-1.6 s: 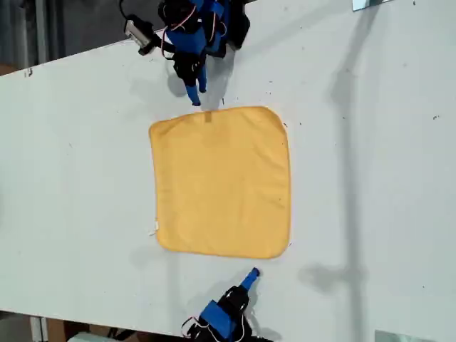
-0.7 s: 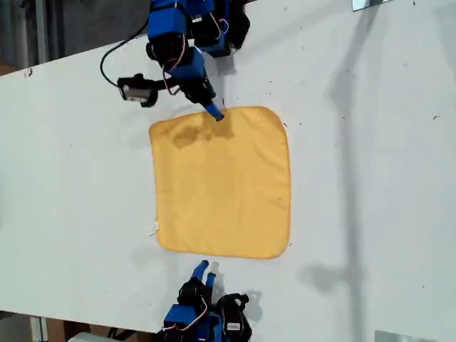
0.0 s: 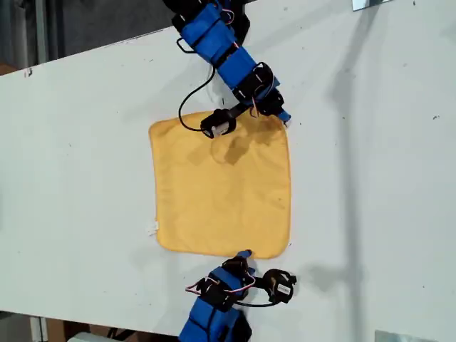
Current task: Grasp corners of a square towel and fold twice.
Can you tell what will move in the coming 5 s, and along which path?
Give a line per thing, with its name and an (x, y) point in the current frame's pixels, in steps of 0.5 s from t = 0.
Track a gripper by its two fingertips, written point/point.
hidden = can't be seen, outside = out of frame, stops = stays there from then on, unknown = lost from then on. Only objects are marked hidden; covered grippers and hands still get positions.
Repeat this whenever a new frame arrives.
yellow square towel: (222, 182) (220, 182) (219, 182) (219, 182) (219, 182) (219, 182) (212, 182) (202, 182) (190, 182) (182, 182) (179, 181)
robot's left gripper: (253, 264)/(252, 252) (254, 264)/(252, 252) (255, 263)/(253, 252) (269, 249)/(268, 235) (282, 246)/(280, 234) (284, 237)/(284, 237) (265, 242)/(265, 242) (234, 235)/(234, 235) (177, 234)/(177, 234) (151, 244)/(151, 244) (152, 245)/(152, 245)
robot's right gripper: (268, 99)/(258, 81) (261, 110)/(251, 94) (262, 113)/(261, 113) (262, 113)/(262, 113) (262, 113)/(262, 112) (263, 112)/(263, 112) (247, 113)/(246, 113) (223, 119)/(222, 119) (184, 131)/(184, 131) (148, 131)/(148, 130) (153, 130)/(153, 130)

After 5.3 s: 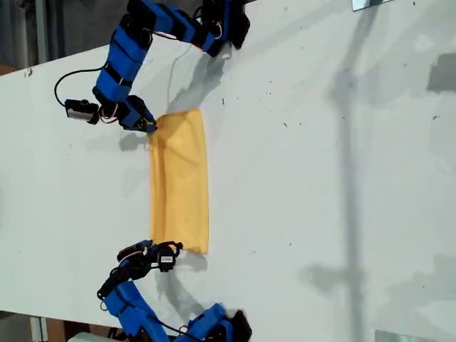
yellow square towel: (179, 181) (182, 181) (183, 181) (183, 182) (184, 183) (184, 183) (184, 183) (185, 183) (184, 181) (183, 171) (182, 159)
robot's left gripper: (152, 243)/(152, 243) (171, 245)/(171, 245) (191, 241)/(191, 241) (196, 242)/(192, 230) (184, 258)/(179, 246) (182, 260)/(177, 247) (183, 257)/(177, 245) (184, 254)/(179, 242) (186, 253)/(180, 241) (187, 253)/(181, 242) (193, 252)/(188, 240)
robot's right gripper: (152, 127)/(152, 127) (169, 127)/(169, 126) (188, 121)/(188, 121) (192, 119)/(189, 99) (180, 111)/(179, 87) (186, 111)/(182, 87) (184, 119)/(182, 99) (178, 113)/(176, 90) (186, 105)/(183, 83) (185, 100)/(185, 100) (173, 103)/(173, 102)

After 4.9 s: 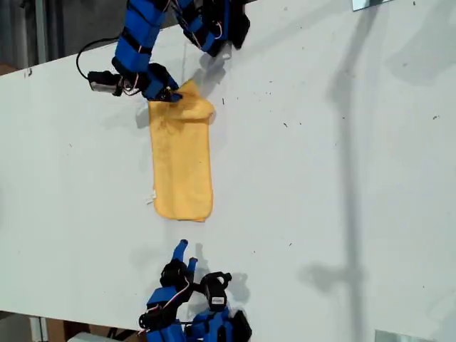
yellow square towel: (182, 155) (181, 172) (181, 180) (181, 185) stops
robot's left gripper: (191, 253)/(186, 241) (198, 249)/(194, 237) (200, 245)/(195, 233) (201, 246)/(196, 234) (199, 265)/(189, 254) (198, 265)/(187, 255) (198, 265)/(187, 255) (198, 265)/(187, 254) (199, 266)/(188, 255) (199, 266)/(193, 255) (199, 266)/(197, 258)
robot's right gripper: (179, 94)/(179, 94) (164, 141)/(164, 141) (161, 176)/(161, 176) (168, 191)/(168, 191) (172, 195)/(172, 194) (169, 211)/(161, 197) (146, 178)/(139, 157) (181, 124)/(183, 114) (190, 99)/(192, 93) (196, 91)/(199, 87) (197, 89)/(200, 85)

